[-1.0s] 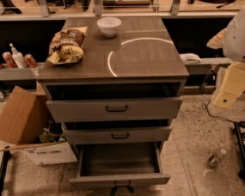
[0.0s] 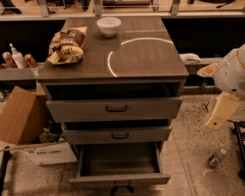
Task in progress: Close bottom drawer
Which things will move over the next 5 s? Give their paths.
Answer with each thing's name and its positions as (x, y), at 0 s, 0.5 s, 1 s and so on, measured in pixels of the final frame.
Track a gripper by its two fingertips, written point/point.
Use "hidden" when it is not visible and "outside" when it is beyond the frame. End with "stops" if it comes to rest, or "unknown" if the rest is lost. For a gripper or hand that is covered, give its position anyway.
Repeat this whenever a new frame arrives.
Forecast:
robot gripper with yellow fingers: (198, 73)/(204, 129) (187, 98)/(195, 151) (176, 122)/(185, 172) (165, 145)/(174, 188) (163, 148)/(173, 191) (162, 153)/(172, 192) (158, 167)/(166, 194) (155, 181)/(160, 194) (154, 189)/(157, 192) stops

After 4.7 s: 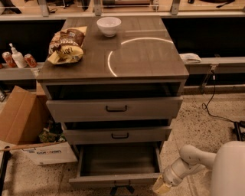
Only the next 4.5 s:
gray drawer with black handle: (120, 166) (120, 166) (120, 164) (120, 162) (119, 158) (119, 156) (119, 154) (119, 152) (119, 150) (119, 149)
robot gripper with yellow fingers: (153, 189)/(157, 193) (152, 190)/(155, 193) (150, 188)/(153, 191) (148, 185)/(151, 188) (148, 183)/(150, 185) (145, 176)/(147, 179) (142, 169)/(144, 172) (139, 163)/(141, 166) (137, 158)/(139, 162) (136, 155)/(137, 159)

